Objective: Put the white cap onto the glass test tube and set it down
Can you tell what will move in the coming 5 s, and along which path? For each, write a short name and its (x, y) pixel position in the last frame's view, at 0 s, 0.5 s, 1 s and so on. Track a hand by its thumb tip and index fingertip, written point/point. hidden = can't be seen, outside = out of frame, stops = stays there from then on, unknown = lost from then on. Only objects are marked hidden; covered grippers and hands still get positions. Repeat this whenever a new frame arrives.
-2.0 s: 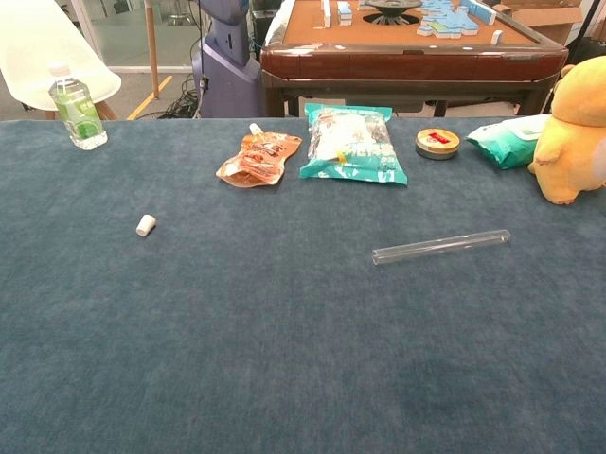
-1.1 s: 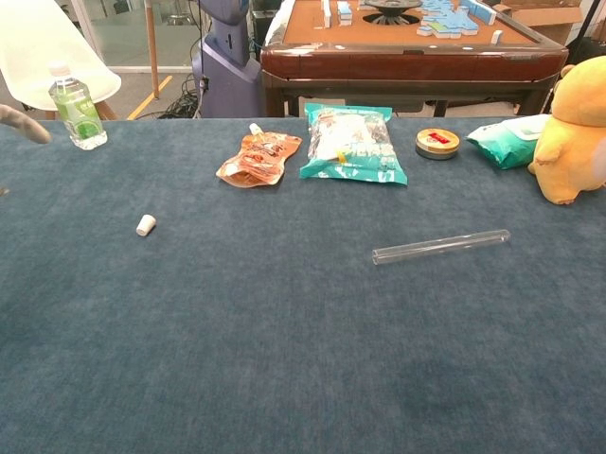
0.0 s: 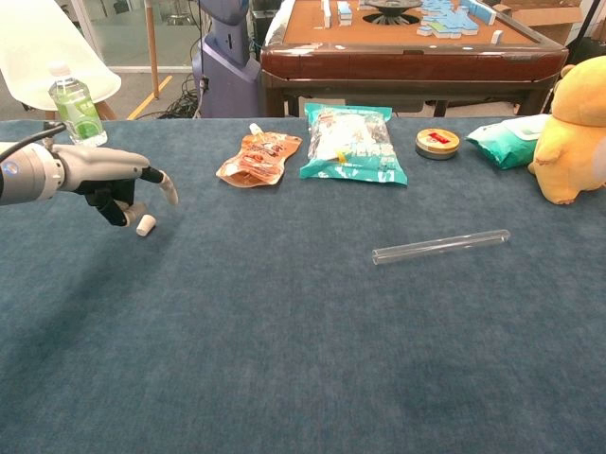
white cap: (146, 225) (146, 225) (142, 230) (129, 238) stops
left robot hand: (145, 206)/(175, 203) (128, 217)/(156, 218) (120, 225)/(150, 223) (96, 230)/(129, 228) (91, 237)/(129, 235) (100, 220)/(136, 216) (119, 239)/(141, 216) (123, 247)/(139, 226) (127, 247)/(136, 231) (129, 246)/(135, 235) (131, 248)/(135, 237)

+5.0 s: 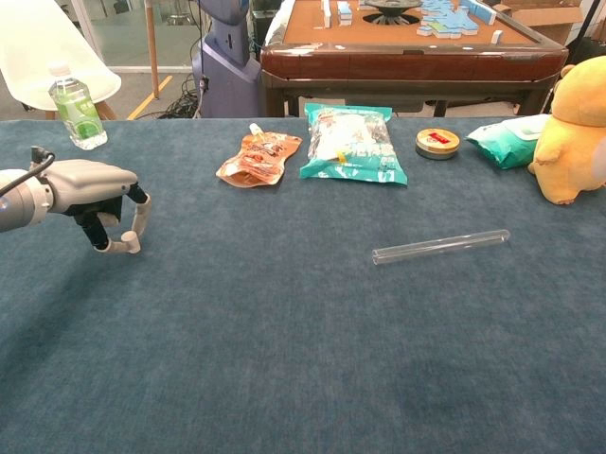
white cap: (131, 242) (132, 242) (133, 236) (140, 218) (136, 208) (134, 211) (134, 218) (134, 221) (134, 222) (129, 193) (122, 104)
glass test tube: (441, 247) (441, 247) (441, 247) (441, 247) (441, 247) (441, 247) (441, 247) (441, 247) (439, 247) (424, 221) (338, 183)
left robot hand: (131, 248)/(135, 237) (132, 245)/(135, 236) (133, 241)/(135, 230) (138, 222)/(142, 211) (134, 214)/(138, 202) (132, 217)/(137, 204) (132, 222)/(137, 210) (133, 226)/(137, 214) (133, 227)/(136, 215) (128, 198)/(131, 185) (118, 107)/(121, 94)
right robot hand: outside outside outside (604, 186)/(582, 170) (506, 216)/(499, 199) (456, 239)/(454, 223) (438, 250)/(438, 236) (431, 254)/(430, 240) (428, 256)/(428, 242) (413, 228)/(415, 214) (328, 188)/(333, 177)

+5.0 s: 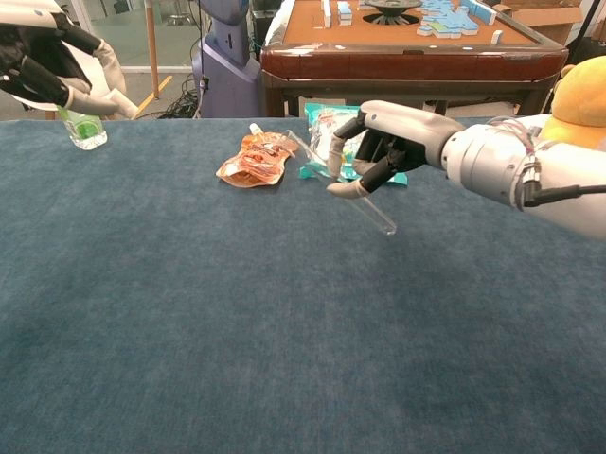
white cap: (122, 104) (155, 88) (187, 96) (199, 103) (205, 108) (210, 112) (210, 107) (228, 145) (298, 224) (301, 245) (301, 249)
glass test tube: (338, 183) (289, 174) (273, 172) (269, 172) (264, 174) (262, 179) (259, 176) (303, 188) (382, 219) (378, 241) (376, 248)
left robot hand: (118, 107)/(121, 94) (150, 92)/(153, 78) (183, 100)/(185, 87) (195, 107)/(197, 94) (201, 113)/(203, 99) (209, 117)/(210, 103) (213, 118)/(216, 104) (193, 120)/(223, 71) (170, 131)/(200, 79) (162, 145)/(190, 92) (158, 149)/(187, 96)
right robot hand: (328, 188)/(333, 177) (280, 180)/(288, 168) (264, 178)/(273, 166) (258, 178)/(268, 167) (255, 179)/(264, 169) (250, 181)/(259, 170) (247, 177)/(257, 166) (287, 190)/(293, 178) (364, 229)/(365, 214) (360, 249)/(363, 234) (359, 252)/(358, 231)

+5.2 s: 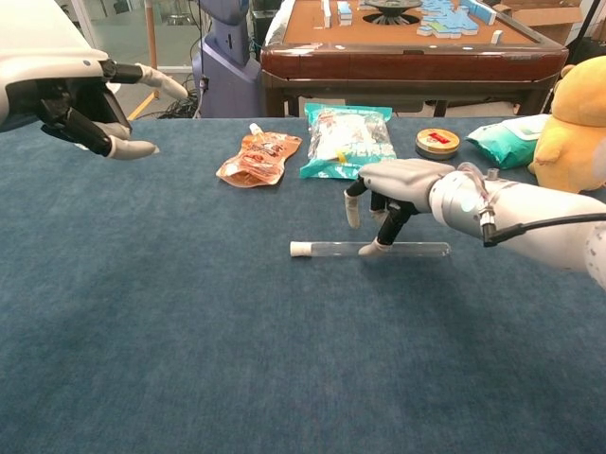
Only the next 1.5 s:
left robot hand: (157, 149)/(187, 96) (94, 140)/(120, 88) (1, 146)/(23, 101) outside
right robot hand: (359, 252)/(355, 227) (400, 189)/(397, 165) outside outside

